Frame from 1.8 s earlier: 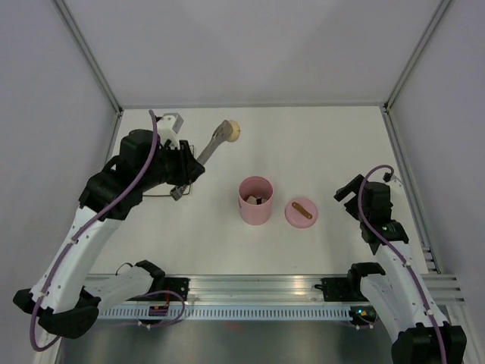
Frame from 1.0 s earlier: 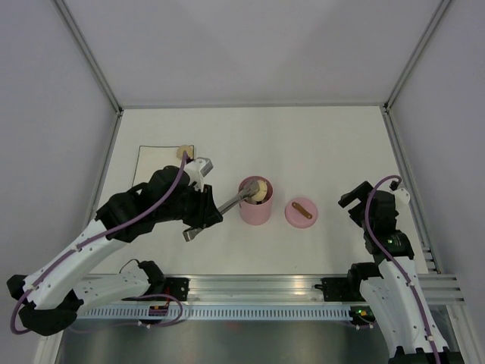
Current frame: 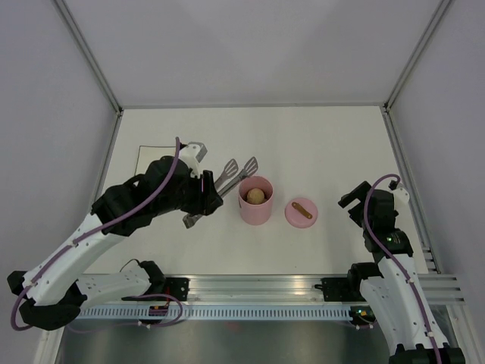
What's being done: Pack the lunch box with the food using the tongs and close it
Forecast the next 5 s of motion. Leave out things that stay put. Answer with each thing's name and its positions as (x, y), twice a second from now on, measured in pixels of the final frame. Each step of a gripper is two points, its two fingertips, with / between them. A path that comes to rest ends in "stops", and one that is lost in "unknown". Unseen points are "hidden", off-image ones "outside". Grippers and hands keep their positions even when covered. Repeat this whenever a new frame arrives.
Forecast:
metal tongs: (222, 188) (185, 167) (171, 156) (178, 161) (181, 162) (180, 158) (223, 178) (225, 198) (226, 203) (204, 174) (185, 171)
round beige bun: hidden (184, 152) (184, 152) (184, 152) hidden hidden (258, 158) (255, 183) (255, 196) (251, 200) (250, 201)
robot's left gripper: (208, 197)/(222, 201) (162, 172)/(177, 167) (163, 168)/(177, 163) (170, 170)/(184, 166) (175, 171)/(186, 168) (176, 168)/(184, 167) (212, 181)/(219, 184) (213, 211)/(220, 215) (212, 209)/(224, 215) (202, 190)/(217, 195) (155, 189)/(170, 184)
robot's right gripper: (344, 197)/(363, 215) (339, 195)/(359, 210) (335, 199)/(356, 213) (335, 200)/(355, 214) (334, 201)/(354, 215) (335, 202)/(355, 216) (338, 201)/(358, 218) (342, 203)/(361, 220) (340, 205)/(360, 221) (336, 201)/(356, 216) (326, 196)/(346, 209)

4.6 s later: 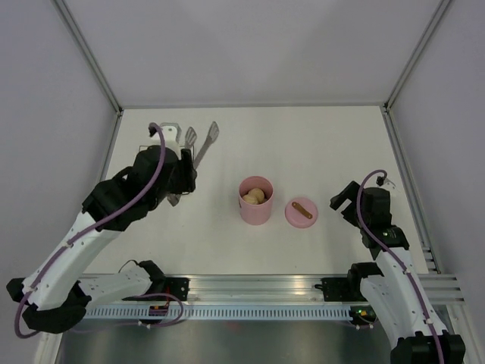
metal tongs: (192, 161) (183, 175) (174, 189) (170, 197) stops
pink lid with brown strap: (301, 212) (301, 212) (301, 212) (301, 212) (301, 212) (301, 212) (301, 212) (301, 212) (300, 211) (297, 203) (268, 179)
robot's left gripper: (179, 172)/(195, 173) (153, 197)/(167, 190) (161, 206)/(174, 200) (168, 210)/(181, 205) (165, 203)/(186, 195) (171, 169)/(196, 164) (170, 171)/(196, 170) (171, 175)/(196, 174) stops
robot's right gripper: (333, 199)/(353, 213) (324, 195)/(343, 206) (319, 197)/(338, 207) (319, 200)/(339, 210) (318, 196)/(338, 203) (301, 189)/(322, 186) (301, 200)/(318, 189) (297, 210)/(309, 199) (296, 208)/(301, 203) (302, 194)/(303, 194) (285, 149)/(286, 148)

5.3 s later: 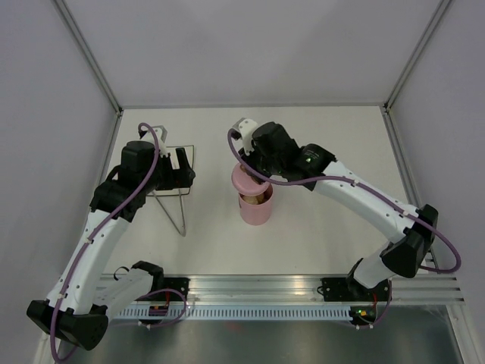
pink lid with brown strap: (250, 178) (255, 189) stops
robot's left gripper: (167, 175)/(193, 174) (167, 175)/(193, 174) (167, 177)/(193, 175) (167, 177)/(193, 175) (169, 177)/(195, 176) (186, 173)/(209, 174) (233, 182)/(234, 182) (243, 189)/(243, 189) (242, 189)/(245, 189) (196, 149)/(221, 148) (172, 167)/(196, 162)
robot's right gripper: (250, 170)/(251, 169) (254, 181)/(254, 181) (254, 185)/(255, 184) (255, 181)/(255, 181) (253, 185)/(253, 184) (242, 173)/(266, 160) (277, 160)/(278, 160) (266, 178)/(266, 178) (267, 175)/(269, 175) (294, 139)/(322, 140) (315, 173)/(342, 175)

